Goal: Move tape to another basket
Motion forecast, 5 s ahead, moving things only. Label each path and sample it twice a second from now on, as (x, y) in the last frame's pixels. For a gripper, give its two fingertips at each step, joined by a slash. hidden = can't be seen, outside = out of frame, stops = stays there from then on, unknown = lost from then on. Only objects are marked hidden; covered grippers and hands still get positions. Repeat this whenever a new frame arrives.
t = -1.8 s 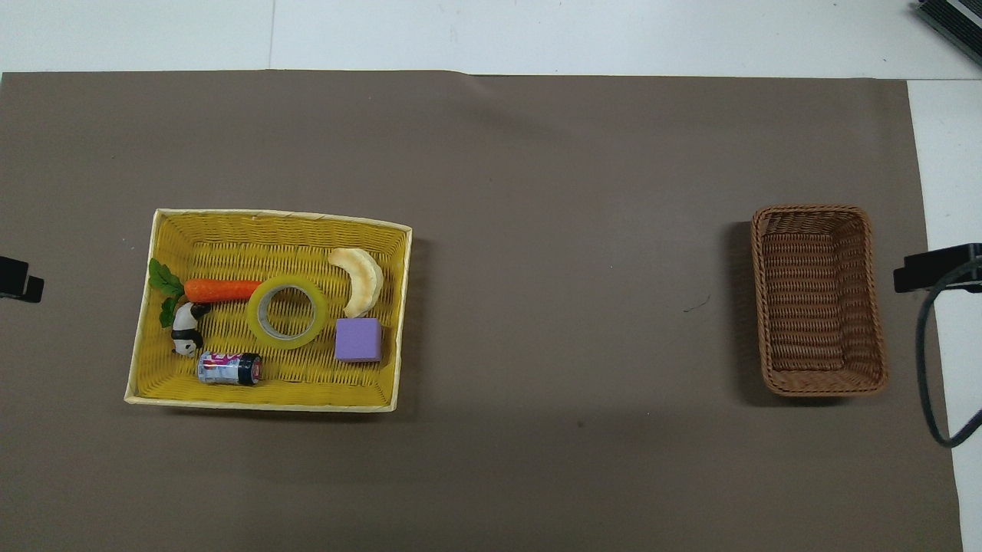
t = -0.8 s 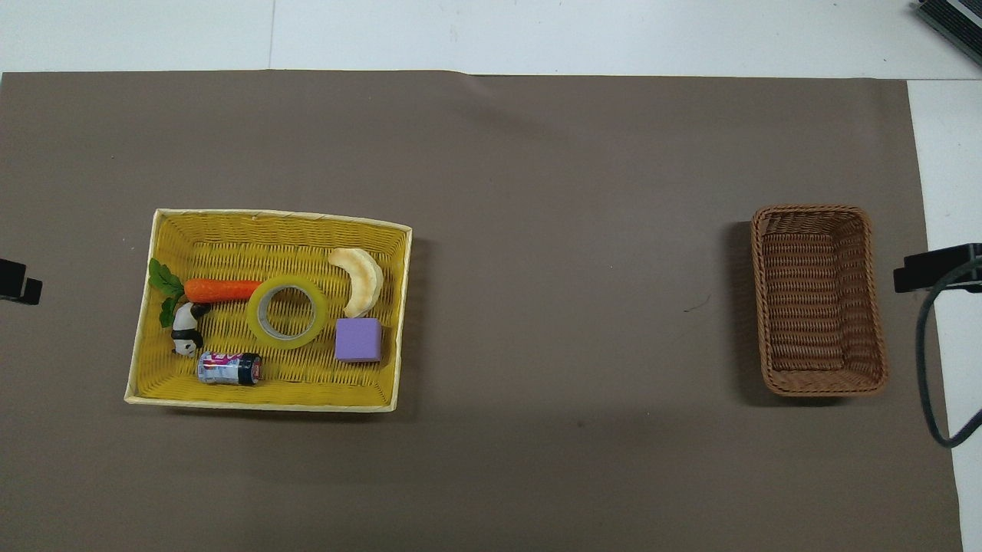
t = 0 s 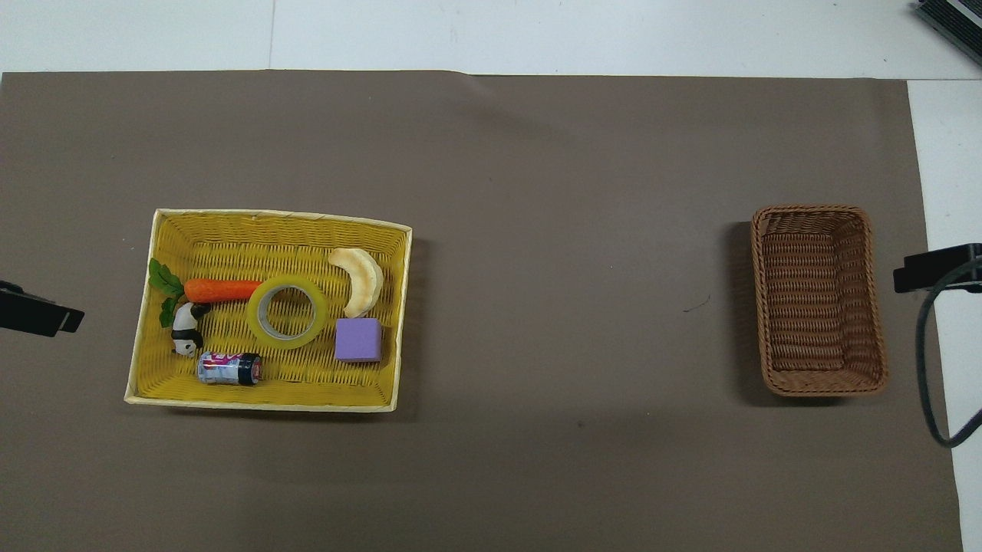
yellow tape roll: (287, 311) (287, 311) (287, 311) (287, 311) (291, 311) (290, 305) (311, 300) (348, 299) (467, 332) (542, 347) (585, 351)
robot's left gripper: (63, 318)/outside (134, 318)/(71, 290) (203, 321)/(146, 296) (266, 307)/(212, 288) (280, 305)/(248, 294) (269, 298)/(257, 294) (256, 285)/(242, 281) (316, 297)/(301, 297) (442, 333)/(427, 335) (530, 351)/(514, 352) (568, 352)/(551, 353)
robot's right gripper: outside/(903, 280) outside/(903, 280) outside/(903, 280) outside/(903, 280) outside/(903, 280) outside/(903, 281) outside/(900, 289) (955, 279)/(866, 280) (795, 278)/(724, 280) (704, 288)/(644, 285) (670, 304)/(617, 310)

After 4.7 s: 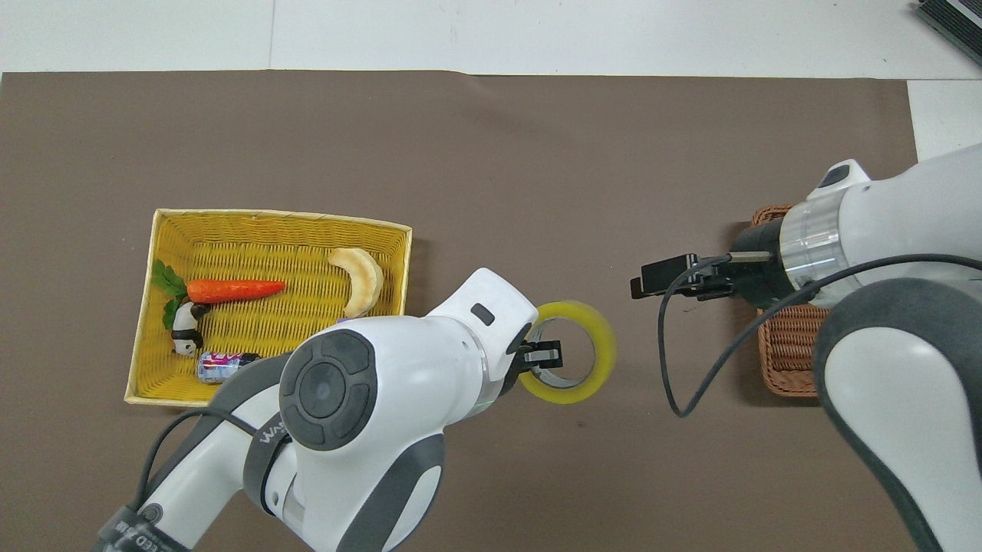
yellow tape roll: (563, 351) (595, 351) (610, 342) (621, 338) (630, 334) (715, 300) (803, 285) (822, 284) stops
robot's left gripper: (551, 349)/(534, 350) (575, 346)/(558, 348) (586, 327)/(569, 329) (598, 322)/(571, 327) (613, 302)/(546, 328) (537, 296)/(471, 327) (362, 251)/(299, 277) (199, 254)/(130, 256) (112, 262)/(26, 255) (96, 255)/(6, 246) (91, 267)/(0, 257)
robot's right gripper: (683, 299)/(625, 301) (665, 305)/(614, 312) (673, 320)/(626, 333) (652, 328)/(634, 333) (669, 317)/(665, 317) (777, 290)/(773, 290) (837, 285)/(835, 285) (833, 287)/(831, 286) (829, 289)/(822, 287) (843, 290)/(815, 284) (874, 260)/(835, 254)

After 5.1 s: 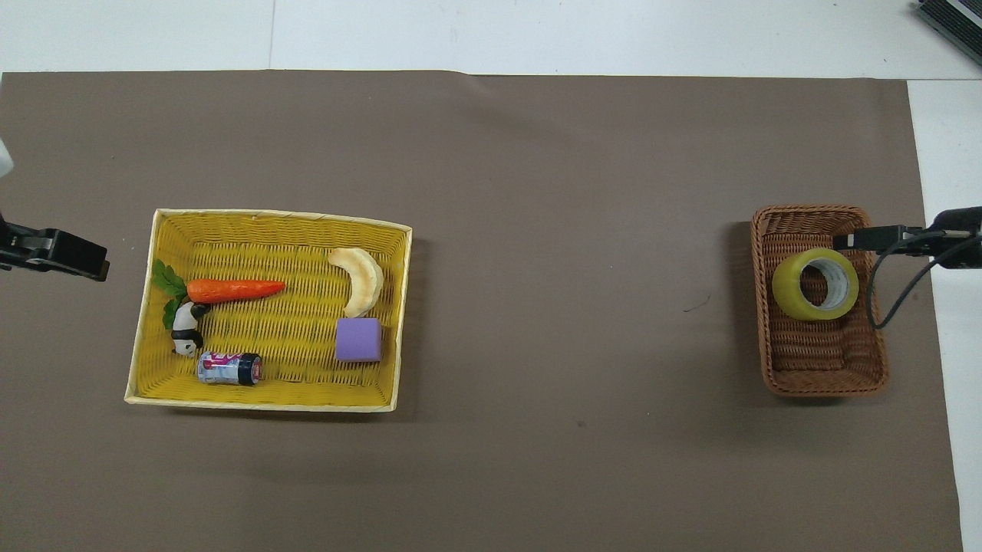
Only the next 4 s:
robot's left gripper: (94, 268)/(3, 258) (81, 267)/outside (47, 269)/outside stops
robot's right gripper: (880, 248)/(839, 243) (901, 215)/(845, 215) (953, 253)/(875, 247) outside/(942, 261) (956, 309)/(857, 292) outside/(937, 288) outside/(927, 289) outside/(924, 307) outside/(918, 311)

